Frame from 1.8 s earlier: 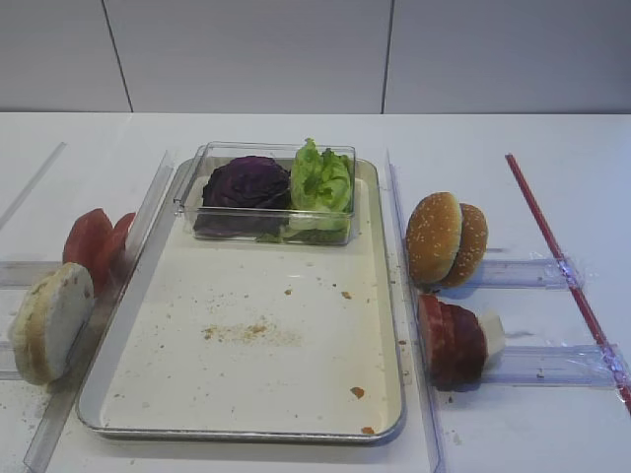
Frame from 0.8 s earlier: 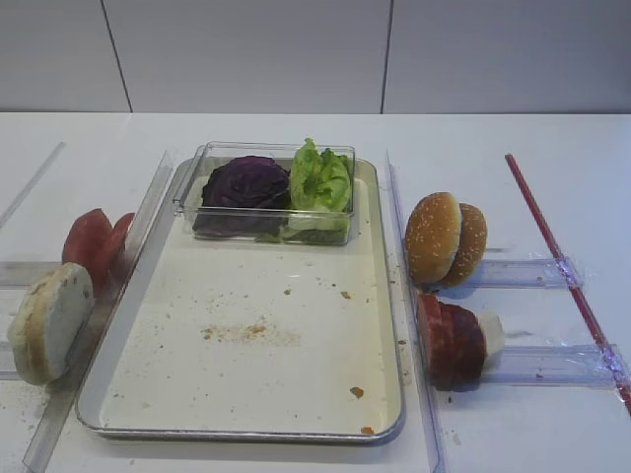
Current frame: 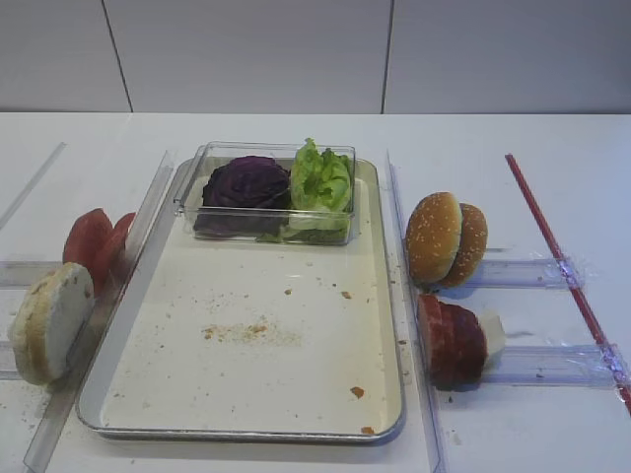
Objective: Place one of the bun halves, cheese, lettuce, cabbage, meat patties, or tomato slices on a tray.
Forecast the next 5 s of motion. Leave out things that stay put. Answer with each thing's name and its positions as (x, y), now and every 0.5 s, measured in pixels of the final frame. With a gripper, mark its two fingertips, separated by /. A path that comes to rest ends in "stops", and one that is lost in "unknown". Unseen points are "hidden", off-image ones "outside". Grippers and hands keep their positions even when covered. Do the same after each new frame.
plain bottom bun half: (60, 323) (60, 323) (60, 323) (60, 323) (61, 323) (65, 323) (66, 323) (65, 321) (74, 293) (116, 293) (158, 294)
robot's left gripper: outside outside outside outside/(36, 316) (38, 295)/(89, 302) (60, 313)/(106, 321) (61, 317)/(96, 325) (66, 318)/(75, 320) (77, 290)/(85, 292) (81, 267)/(90, 268) (151, 283)/(158, 283)

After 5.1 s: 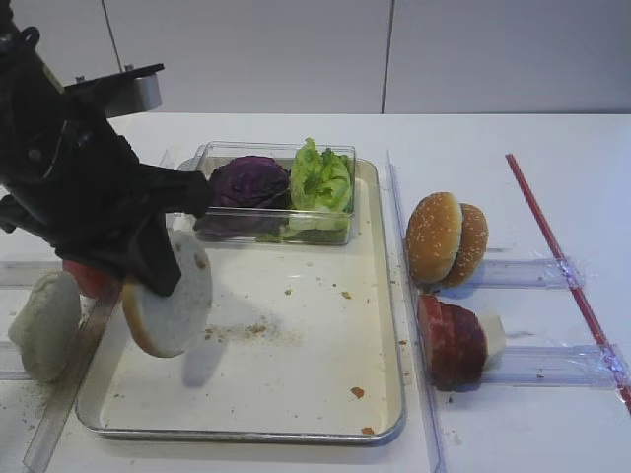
plain bottom bun half: (168, 294) (212, 305) (256, 316) (268, 322) (269, 328) (270, 335) stops
robot's left gripper: (164, 286)/(171, 286) (245, 290)/(250, 288) (263, 313)/(267, 311) (262, 313)/(266, 311) (253, 320)/(265, 314) (226, 325)/(252, 316) (168, 314)/(199, 309) (139, 294)/(173, 293) (86, 239)/(124, 241) outside/(9, 243) outside

